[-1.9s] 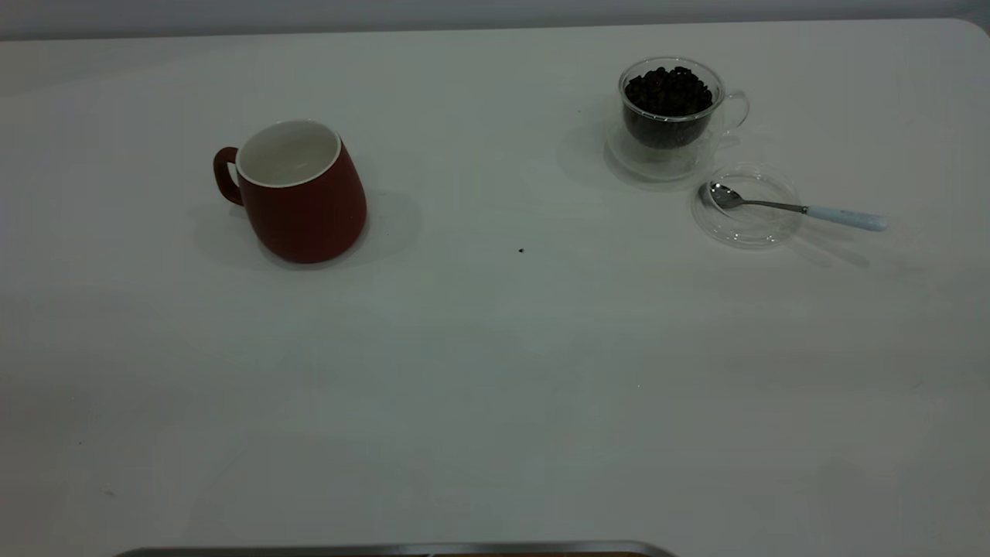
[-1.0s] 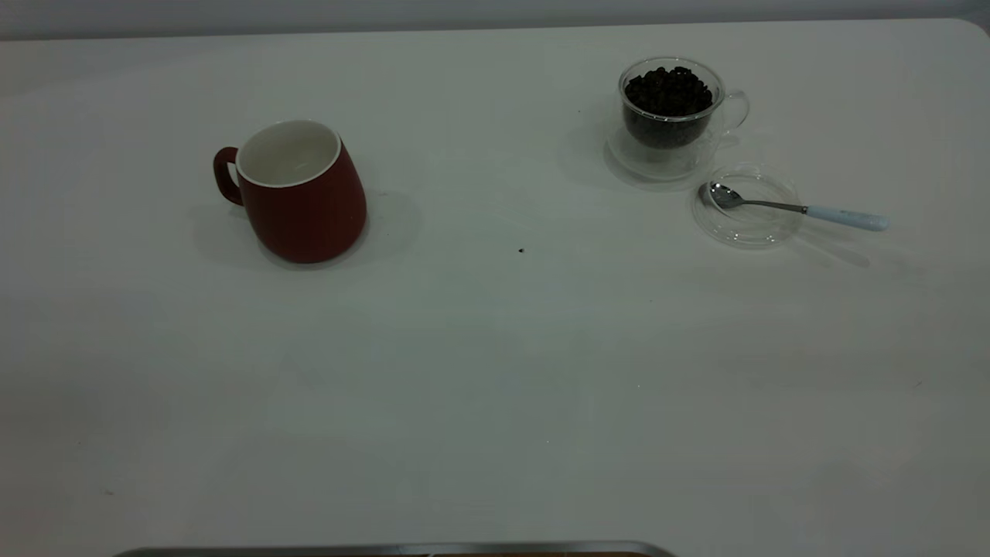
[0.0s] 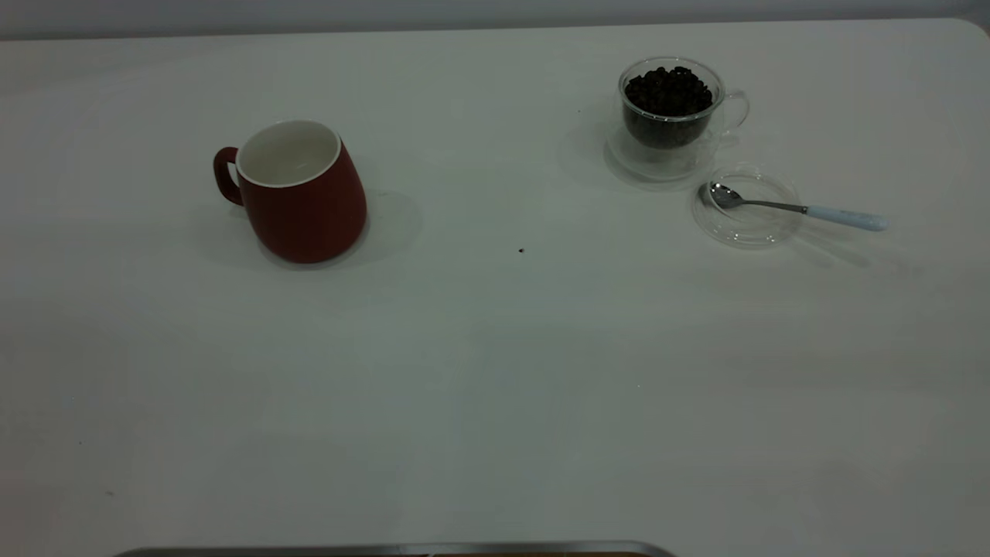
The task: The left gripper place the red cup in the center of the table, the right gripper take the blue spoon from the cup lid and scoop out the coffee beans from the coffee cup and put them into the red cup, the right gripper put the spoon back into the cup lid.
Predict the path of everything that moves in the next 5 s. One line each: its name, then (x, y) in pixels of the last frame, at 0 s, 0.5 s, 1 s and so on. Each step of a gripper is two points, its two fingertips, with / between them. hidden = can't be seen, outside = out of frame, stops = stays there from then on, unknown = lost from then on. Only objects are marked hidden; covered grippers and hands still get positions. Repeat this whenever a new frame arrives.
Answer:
red mug: (297, 190) (297, 190) (297, 190) (297, 190) (297, 190) (303, 195) (307, 200) (339, 212) (377, 221) (390, 223) (390, 223)
robot's left gripper: outside outside outside/(33, 73) (109, 110)/(172, 119) (165, 131)/(220, 143) (183, 151)/(235, 166) (217, 161)/(266, 179) (244, 172)/(293, 190) (300, 167)/(348, 187) (309, 129)/(359, 148) (272, 153)/(318, 174)

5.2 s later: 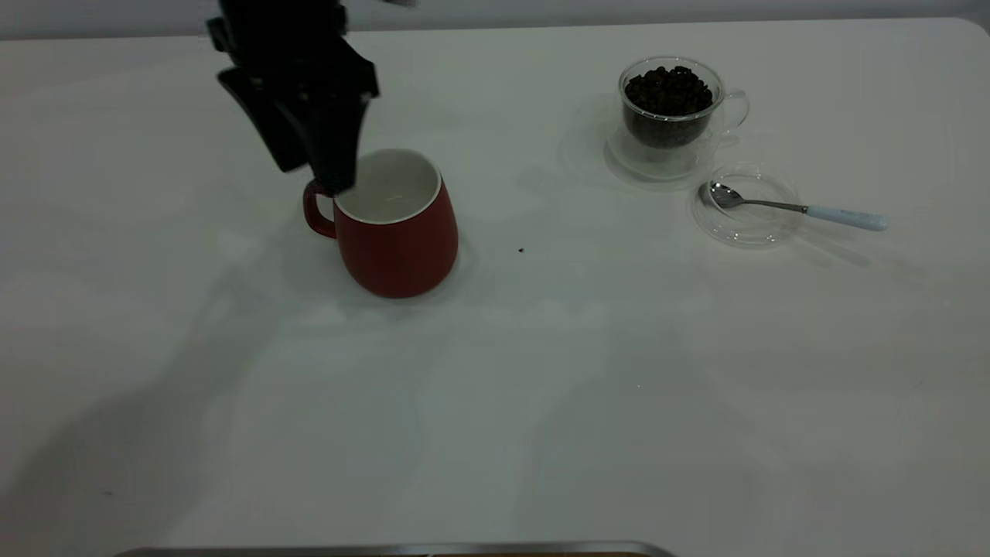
red mug: (390, 223) (391, 223) (395, 222) (406, 214) (420, 202) (435, 190) (444, 183) stops
robot's left gripper: (297, 167)/(339, 190) (326, 218)/(370, 244) (320, 236)/(365, 264) (338, 260)/(381, 288) (380, 241)/(427, 261) (375, 245)/(423, 265) (328, 110)/(384, 129) outside outside outside outside

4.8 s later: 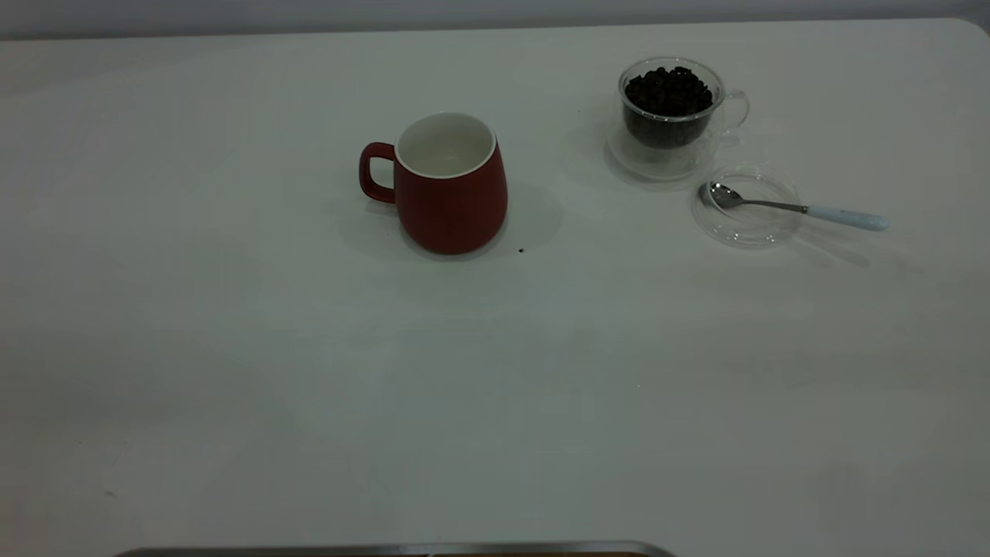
robot's right gripper: outside outside outside outside outside outside (988, 88)/outside (940, 162)/(984, 210) (937, 191)/(972, 242) (919, 191)/(946, 241) (905, 198)/(928, 249)

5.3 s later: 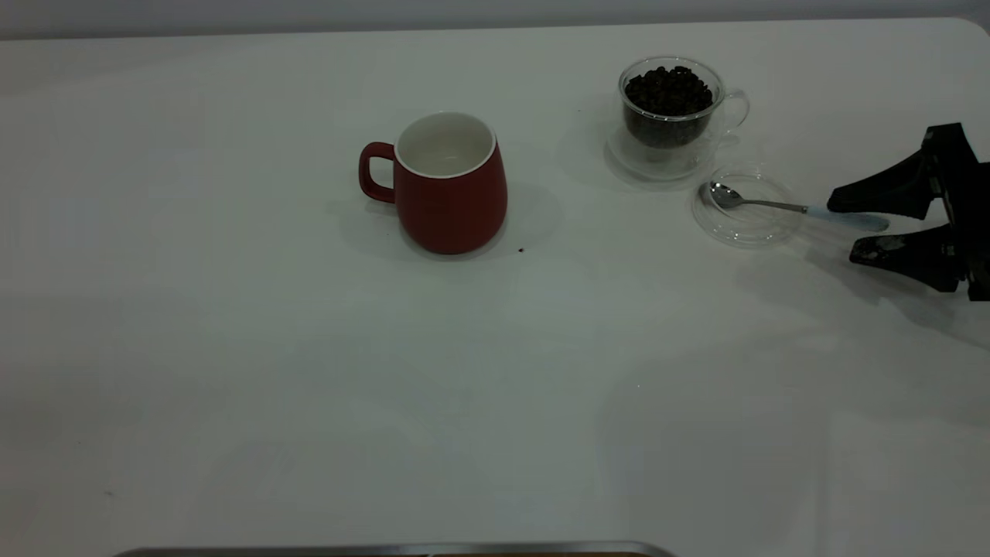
blue-handled spoon: (794, 207) (794, 207) (793, 206) (791, 200) (794, 183) (805, 126) (802, 41) (781, 40) (760, 39) (743, 59) (714, 80)
robot's right gripper: (902, 204)/(924, 255) (905, 210)/(922, 248) (906, 211)/(921, 246) (909, 216)/(914, 228) (904, 213)/(907, 224) (958, 132)/(963, 143) outside outside outside (871, 1)/(880, 8) (836, 20)/(844, 27)

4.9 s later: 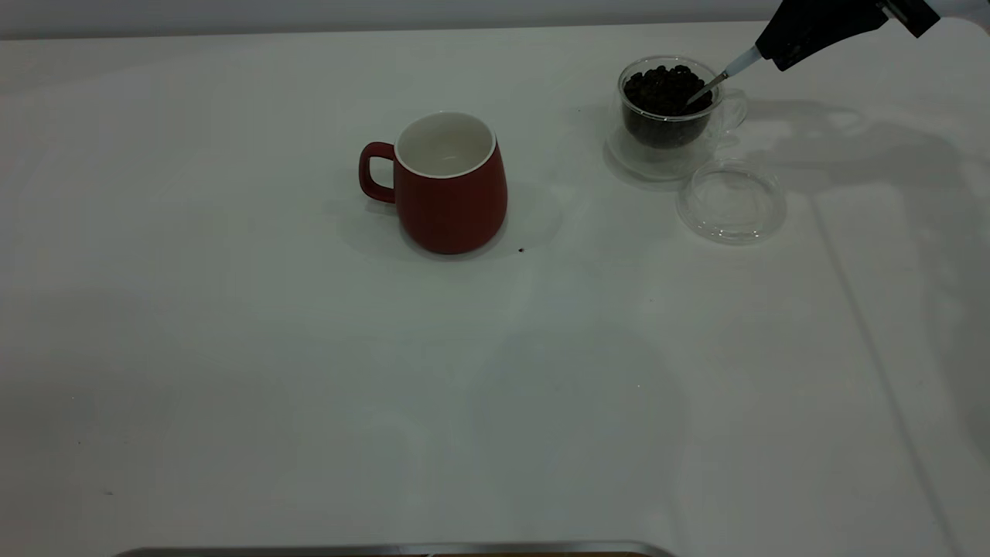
blue-handled spoon: (719, 79) (685, 83) (668, 88) (684, 81) (675, 61) (687, 57) (690, 57) (681, 42) (681, 43) (686, 46) (691, 35)
glass cup of coffee beans: (668, 118) (643, 121) (623, 121) (636, 117) (630, 115) stops
robot's right gripper: (837, 20)/(845, 28) (803, 28)/(811, 37) (787, 39)/(794, 47) (810, 34)/(816, 43) (800, 16)/(806, 25) (818, 16)/(823, 25) (819, 16)/(825, 25) outside/(819, 9) (815, 2)/(820, 12) (817, 8)/(822, 18) outside

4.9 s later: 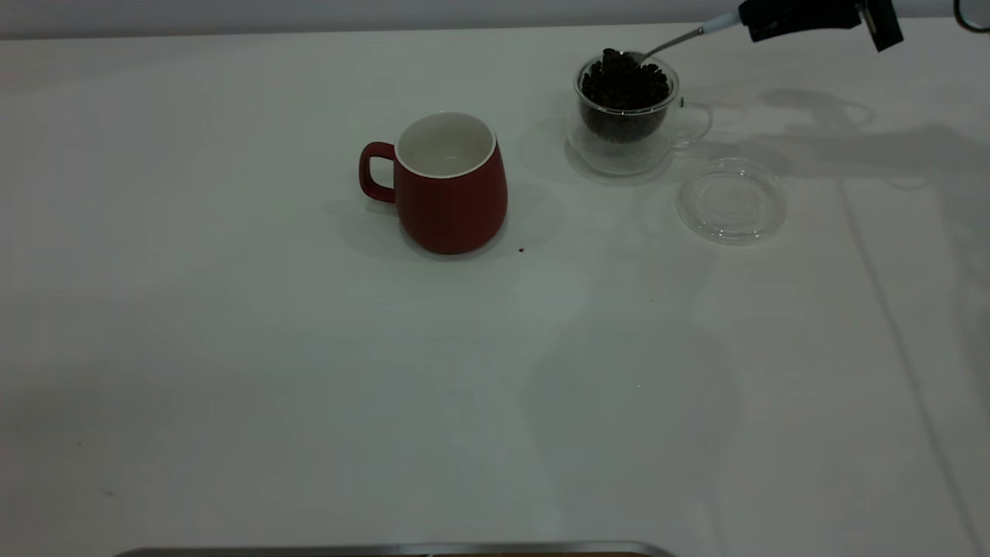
blue-handled spoon: (690, 34) (696, 39) (698, 31) (660, 8) (612, 4) (583, 15) (544, 52) (512, 77) (500, 90) (505, 78) (544, 5)
robot's right gripper: outside/(829, 3) (832, 13)/(836, 24) outside/(839, 5) outside outside outside outside/(688, 3) (644, 11)/(650, 19) (634, 24)/(640, 28) (634, 10)/(640, 13) outside

